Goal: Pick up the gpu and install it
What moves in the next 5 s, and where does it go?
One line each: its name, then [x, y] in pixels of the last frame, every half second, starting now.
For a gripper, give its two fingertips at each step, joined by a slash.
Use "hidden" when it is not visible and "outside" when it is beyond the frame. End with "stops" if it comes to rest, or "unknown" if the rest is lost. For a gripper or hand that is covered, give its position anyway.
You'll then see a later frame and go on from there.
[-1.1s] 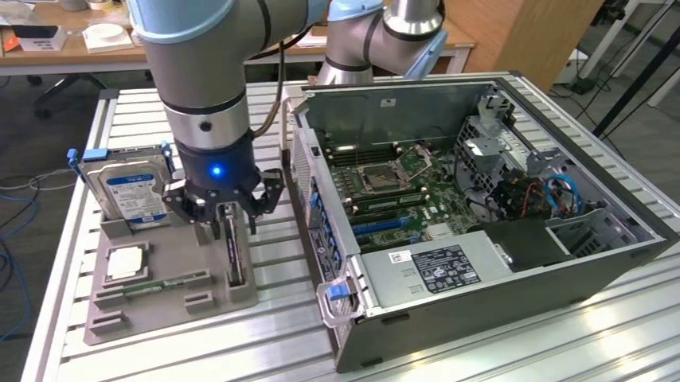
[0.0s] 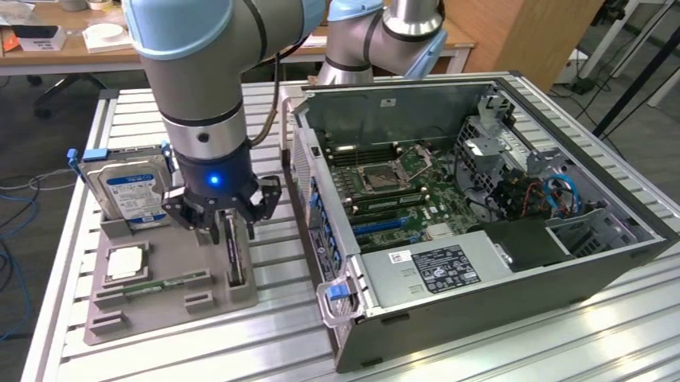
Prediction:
slim graphics card: [234, 249] [234, 249] [233, 249] [233, 249] [232, 247] [232, 245] [231, 243] [231, 241] [228, 235] [226, 228] [224, 221]
gripper: [250, 236]/[218, 241] [246, 241]/[216, 246] [242, 242]/[221, 245] [237, 243]/[225, 245] [237, 243]/[225, 245] [237, 243]/[225, 245] [237, 242]/[225, 244] [236, 233]/[223, 234] [235, 228]/[222, 230] [234, 224]/[221, 226] [232, 210]/[218, 211]

